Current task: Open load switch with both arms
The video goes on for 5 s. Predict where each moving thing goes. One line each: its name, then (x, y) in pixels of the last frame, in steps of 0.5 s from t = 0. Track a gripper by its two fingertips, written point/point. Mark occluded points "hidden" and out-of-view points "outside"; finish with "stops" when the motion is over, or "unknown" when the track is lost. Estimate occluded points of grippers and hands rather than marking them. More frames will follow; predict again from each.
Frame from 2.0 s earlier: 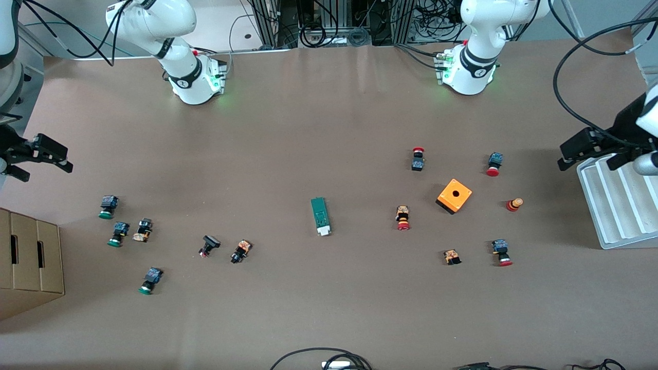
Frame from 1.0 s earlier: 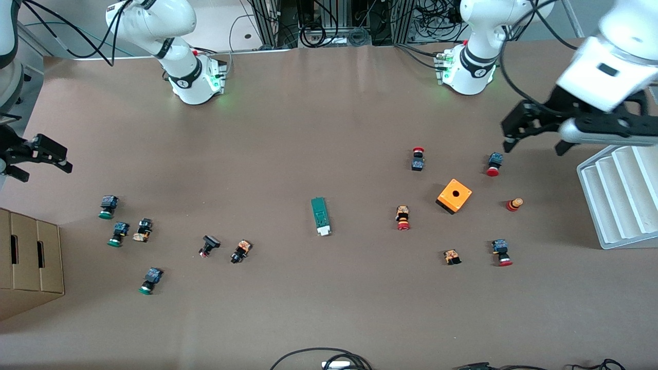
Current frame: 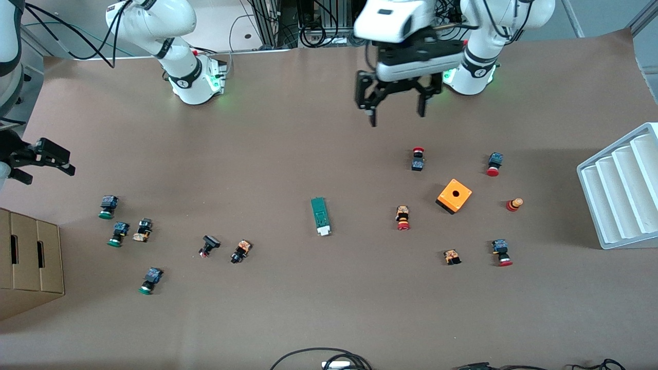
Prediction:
robot's left gripper: (375, 125)/(419, 116) (330, 117)/(369, 106) (297, 133)/(332, 123) (288, 142)/(319, 133) (291, 157)/(320, 149) (297, 181)/(324, 174) (298, 194)/(324, 187) (300, 202)/(326, 196) stops
robot's right gripper: (33, 181)/(73, 173) (27, 181)/(67, 173) (23, 183)/(64, 176) (23, 184)/(64, 176) (31, 188)/(71, 180) (52, 194)/(89, 185) (111, 208)/(146, 206) (178, 204)/(207, 219) (229, 214)/(249, 238) (281, 212)/(294, 238) (301, 218)/(307, 247)

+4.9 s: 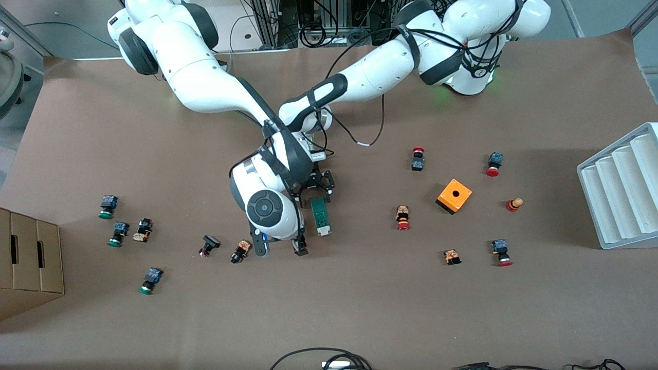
robot's right gripper: (296, 218)/(304, 246) (312, 221)/(316, 249) (325, 221)/(328, 243) (325, 225)/(327, 243) stops

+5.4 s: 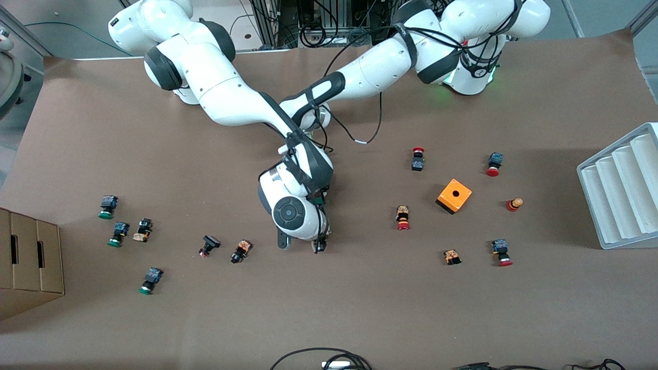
robot's right gripper: (325, 226)/(325, 238) (326, 226)/(326, 238) (326, 228)/(326, 237) (326, 228)/(326, 237) (326, 228)/(325, 237) (326, 227)/(325, 235) (325, 224)/(325, 233) (325, 220)/(324, 229) (325, 215)/(325, 224) (326, 210)/(326, 218) (325, 207)/(325, 216)

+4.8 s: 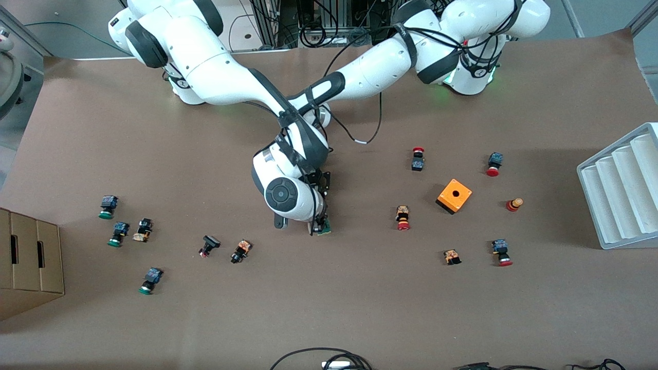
robot's left gripper: (311, 208)/(324, 204) (311, 208)/(324, 204) (311, 208)/(324, 204) (311, 208)/(324, 204) (311, 208)/(324, 204) (311, 208)/(324, 204) (311, 208)/(324, 204) (311, 208)/(324, 204) (306, 207)/(328, 201) (302, 204)/(327, 197) (294, 197)/(320, 189)
robot's right gripper: (325, 208)/(325, 217) (324, 206)/(324, 215) (322, 205)/(322, 213) (320, 204)/(320, 213) (320, 202)/(320, 211) (318, 201)/(319, 209) (315, 202)/(315, 210) (311, 206)/(311, 215) (283, 203)/(288, 229) (238, 204)/(252, 232) (179, 199)/(201, 221)

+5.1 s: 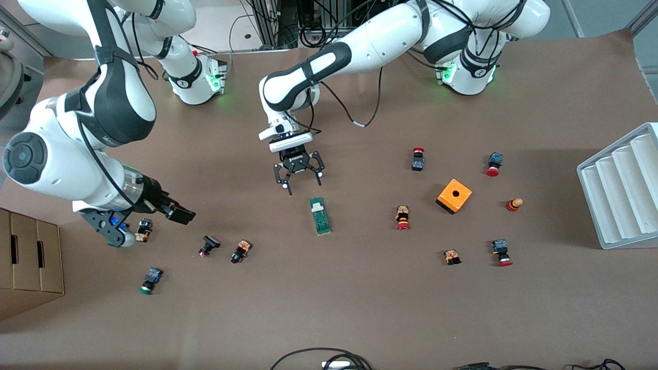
robot's left gripper: (293, 196)/(320, 187) (287, 182)/(316, 172) (285, 166)/(316, 156) (296, 149)/(331, 140) (327, 139)/(369, 132) (363, 135)/(411, 130) (408, 139)/(459, 134) (465, 158)/(515, 152) (515, 173)/(564, 164) (563, 175)/(611, 165) (560, 180)/(604, 169)
robot's right gripper: (170, 198)/(194, 218) (119, 192)/(151, 200) (87, 183)/(123, 186) (64, 184)/(104, 181) (38, 184)/(79, 180) stops

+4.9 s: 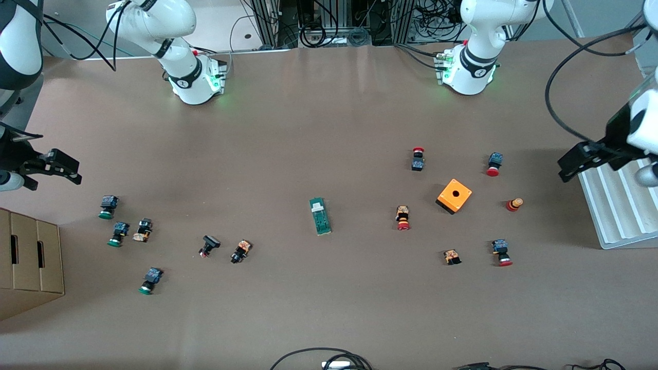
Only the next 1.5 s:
robot's left gripper: (564, 178)/(609, 167) (576, 183)/(613, 170) (566, 186)/(603, 174) (554, 193)/(590, 182)

